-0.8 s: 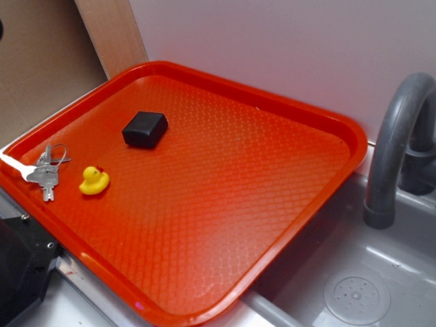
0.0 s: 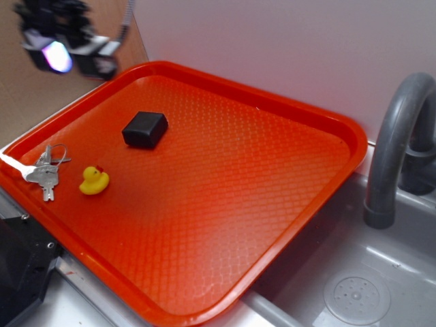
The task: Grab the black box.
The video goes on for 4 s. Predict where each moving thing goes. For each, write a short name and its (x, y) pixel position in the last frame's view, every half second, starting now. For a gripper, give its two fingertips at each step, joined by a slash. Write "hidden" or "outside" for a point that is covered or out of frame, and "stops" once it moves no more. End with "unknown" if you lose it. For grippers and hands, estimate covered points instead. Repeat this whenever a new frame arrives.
black box: (145, 129) (145, 127) (129, 138) (121, 144) (121, 144) (123, 139) (117, 119) (97, 84) (77, 49)
robot's right gripper: (60, 69)/(96, 76) (147, 112)/(188, 108) (131, 117)/(169, 123) (77, 68)/(117, 60) (66, 106)/(111, 105) (101, 144)/(144, 148) (114, 141)/(155, 145) (99, 105)/(126, 104) (70, 54)/(96, 52)

